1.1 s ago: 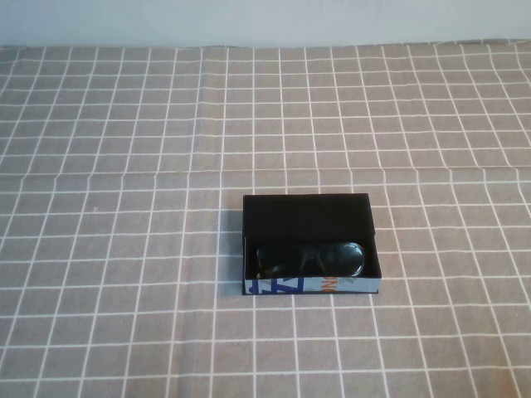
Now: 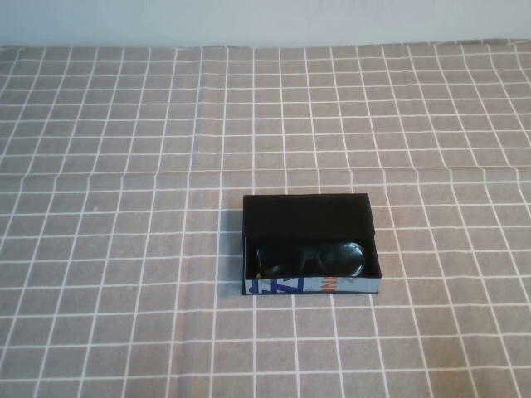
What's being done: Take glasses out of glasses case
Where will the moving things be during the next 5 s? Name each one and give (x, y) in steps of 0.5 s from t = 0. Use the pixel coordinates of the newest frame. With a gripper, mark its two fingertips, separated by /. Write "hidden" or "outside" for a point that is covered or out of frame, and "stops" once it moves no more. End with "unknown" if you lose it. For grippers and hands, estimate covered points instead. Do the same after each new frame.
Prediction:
black-framed glasses: (310, 260) (310, 260) (310, 260) (310, 260) (311, 264) (313, 270) (313, 269) (313, 269) (313, 270) (312, 271) (321, 240)
black glasses case with printed front: (310, 244) (310, 244) (310, 244) (310, 244) (311, 248) (313, 255) (313, 255) (313, 255) (313, 255) (313, 255) (315, 250)
robot's right gripper: outside outside outside outside (403, 205)/(403, 205) (335, 232)/(335, 231) (316, 257)/(318, 237) (312, 257)/(313, 238) (304, 261)/(306, 239) (302, 270)/(305, 249) (310, 261)/(311, 256)

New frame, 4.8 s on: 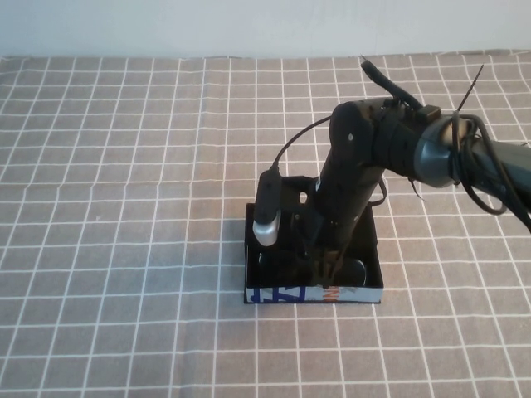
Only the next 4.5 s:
black-framed glasses: (312, 272) (335, 193) (442, 180) (446, 284) stops
black glasses case with printed front: (313, 255) (319, 243) stops
robot's right gripper: (304, 272)/(305, 258) (327, 200)/(329, 195) (431, 170)/(437, 169) (435, 274)/(442, 274) (427, 265)/(460, 261) (506, 163)/(509, 163) outside outside outside outside

